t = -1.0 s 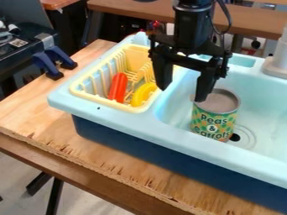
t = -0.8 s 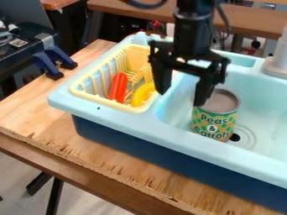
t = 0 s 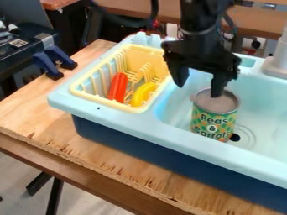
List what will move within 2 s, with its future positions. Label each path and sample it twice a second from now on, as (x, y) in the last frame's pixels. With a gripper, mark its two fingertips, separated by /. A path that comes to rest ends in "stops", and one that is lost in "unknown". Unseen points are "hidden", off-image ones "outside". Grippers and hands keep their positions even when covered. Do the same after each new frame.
peas and carrots can: (215, 117) (215, 117) (217, 118) (213, 132) (213, 132)
black robot gripper: (181, 86)/(215, 97) (181, 95)/(214, 106) (183, 101)/(217, 109) (168, 126)/(209, 133) (167, 130)/(208, 137)

